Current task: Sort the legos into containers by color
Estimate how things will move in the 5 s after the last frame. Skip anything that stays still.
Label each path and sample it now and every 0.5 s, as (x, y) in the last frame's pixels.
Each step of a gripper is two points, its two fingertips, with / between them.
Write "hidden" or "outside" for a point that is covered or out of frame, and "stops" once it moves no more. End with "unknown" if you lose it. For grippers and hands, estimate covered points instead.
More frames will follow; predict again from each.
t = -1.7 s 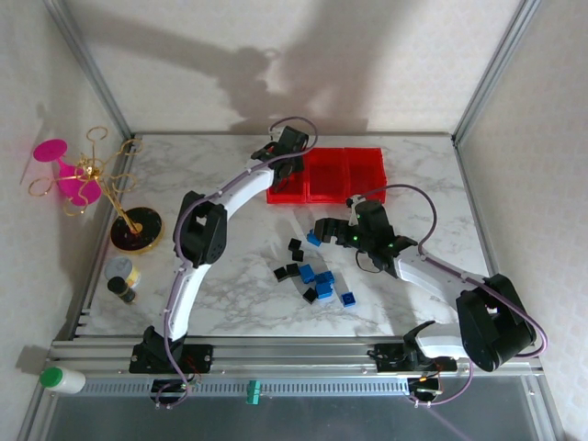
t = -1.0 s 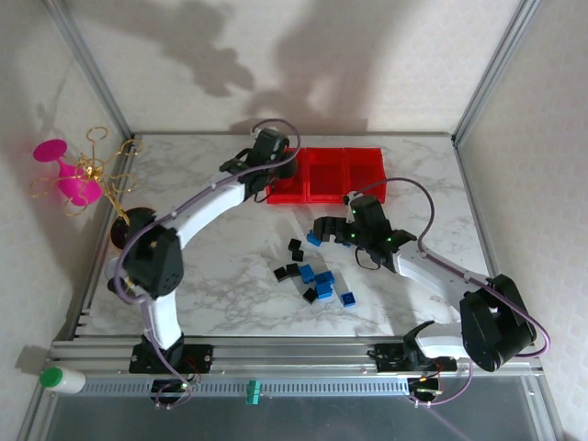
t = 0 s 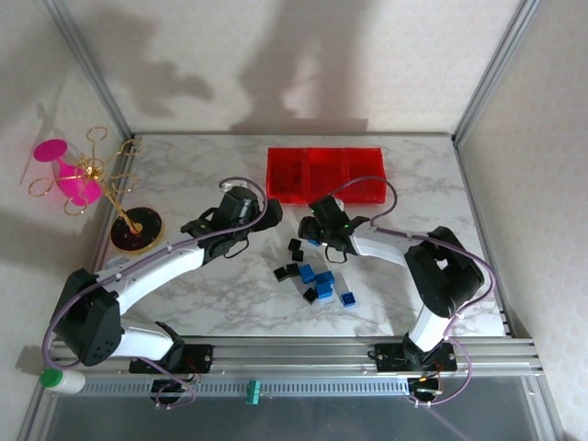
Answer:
blue lego brick: (314, 237) (314, 237) (314, 237) hidden hidden (328, 184) stops
robot's left gripper: (244, 214)/(275, 206) (243, 217)/(273, 208) (243, 216)/(273, 207) (244, 210)/(274, 200) (253, 194)/(283, 184) (253, 191)/(283, 181) (260, 206)/(290, 199) (263, 225)/(293, 219) (264, 225)/(294, 220) (264, 225)/(294, 220) (259, 213)/(289, 206)
robot's right gripper: (306, 230)/(327, 235) (307, 231)/(323, 235) (309, 230)/(322, 233) (311, 208)/(323, 211) (321, 166)/(335, 169) (319, 162)/(339, 165) (333, 191)/(359, 197) (339, 228)/(364, 235) (337, 233)/(356, 238) (339, 233)/(353, 236) (331, 199)/(344, 201)

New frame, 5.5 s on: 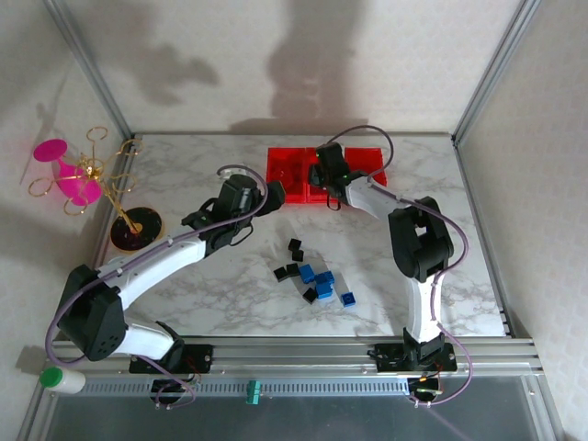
blue lego brick: (307, 273) (307, 273) (307, 273) (307, 273) hidden hidden hidden hidden hidden hidden (318, 186)
robot's left gripper: (246, 197)/(276, 187) (246, 196)/(275, 186) (246, 211)/(276, 202) (237, 235)/(265, 224) (233, 243)/(261, 230) (233, 242)/(260, 230) (232, 237)/(261, 225) (241, 219)/(270, 208) (246, 204)/(275, 193) (247, 204)/(276, 193) (248, 216)/(277, 206)
robot's right gripper: (316, 173)/(331, 175) (314, 166)/(334, 169) (313, 202)/(335, 202) (303, 257)/(323, 251) (300, 277)/(317, 269) (303, 275)/(314, 270) (303, 257)/(312, 254) (319, 196)/(328, 196) (318, 166)/(331, 166) (317, 166)/(334, 166) (320, 194)/(340, 194)

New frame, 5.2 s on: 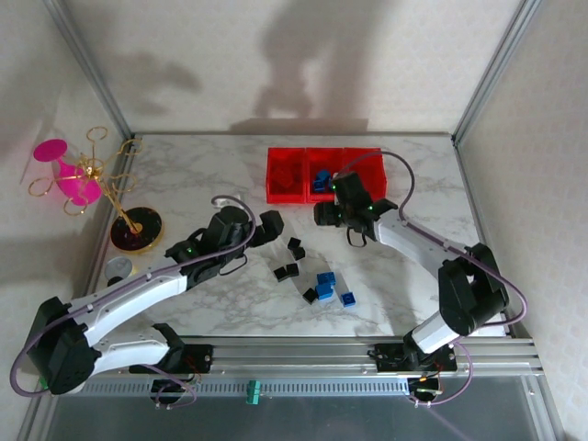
blue lego brick: (326, 278) hidden hidden hidden hidden hidden hidden hidden hidden (332, 170) (332, 170)
robot's left gripper: (248, 226)/(277, 217) (244, 250)/(272, 241) (242, 252)/(270, 241) (240, 251)/(268, 241) (240, 246)/(268, 236) (237, 222)/(267, 211) (234, 211)/(263, 199) (238, 209)/(267, 197) (249, 218)/(279, 209) (253, 243)/(283, 238) (250, 257)/(279, 250)
robot's right gripper: (320, 213)/(341, 213) (320, 263)/(343, 259) (314, 277)/(337, 273) (318, 278)/(334, 275) (315, 266)/(329, 264) (316, 197)/(330, 197) (321, 163)/(335, 163) (318, 159)/(337, 159) (316, 186)/(339, 185) (316, 238)/(341, 234) (319, 284)/(344, 280)

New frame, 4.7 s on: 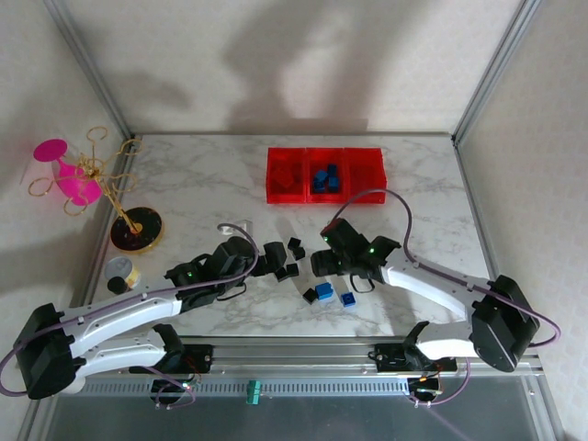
blue lego brick: (323, 290) (323, 290) (323, 290) (323, 289) (323, 289) hidden hidden (316, 167) stops
robot's left gripper: (252, 253)/(281, 247) (250, 258)/(279, 250) (248, 257)/(277, 249) (247, 258)/(277, 250) (248, 250)/(278, 242) (233, 223)/(263, 211) (233, 215)/(263, 204) (245, 220)/(275, 211) (259, 248)/(289, 246) (264, 256)/(294, 254) (263, 255)/(293, 254)
robot's right gripper: (318, 264)/(344, 260) (319, 286)/(342, 283) (315, 287)/(336, 284) (317, 287)/(331, 284) (316, 259)/(330, 258) (319, 178)/(331, 179) (315, 151)/(334, 153) (322, 177)/(343, 178) (332, 248)/(355, 248) (337, 293)/(358, 293) (341, 299)/(352, 299)

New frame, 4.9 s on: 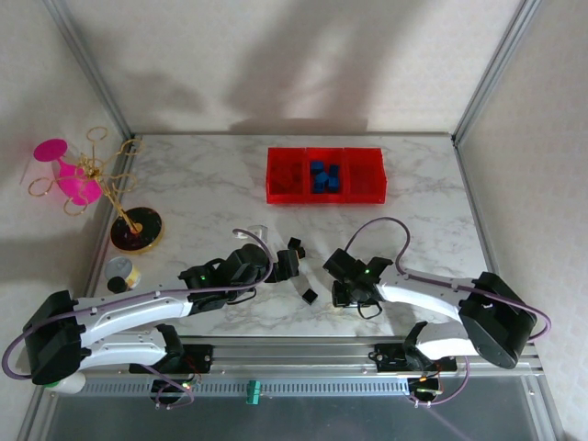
robot's left gripper: (263, 255)/(293, 254) (263, 254)/(293, 252) (256, 226)/(286, 220) (243, 213)/(273, 204) (243, 212)/(272, 202) (242, 215)/(270, 206) (236, 236)/(264, 226) (233, 242)/(259, 230) (232, 242)/(259, 230) (240, 237)/(267, 226) (259, 224)/(287, 215)
robot's right gripper: (340, 299)/(353, 299) (334, 286)/(344, 286) (328, 216)/(337, 217) (322, 169)/(331, 170) (319, 161)/(335, 163) (308, 186)/(327, 186) (292, 241)/(315, 235) (293, 255)/(312, 249) (296, 252)/(305, 249) (312, 225)/(321, 224) (354, 175)/(363, 178)

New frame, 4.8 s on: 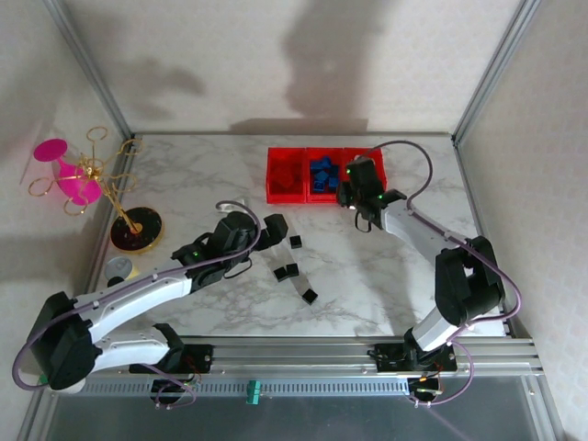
robot's left gripper: (253, 230)/(281, 220) (264, 217)/(293, 208) (265, 214)/(294, 206) (252, 221)/(281, 212) (239, 236)/(269, 226) (234, 239)/(263, 227) (233, 239)/(263, 228) (238, 238)/(267, 227) (260, 226)/(289, 217) (271, 217)/(300, 209) (270, 216)/(299, 208)
robot's right gripper: (343, 191)/(353, 193) (358, 167)/(369, 170) (352, 166)/(369, 171) (318, 203)/(339, 203) (302, 240)/(324, 238) (289, 240)/(308, 237) (290, 239)/(302, 236) (294, 230)/(303, 229) (345, 192)/(355, 194) (359, 169)/(370, 173) (355, 168)/(371, 173)

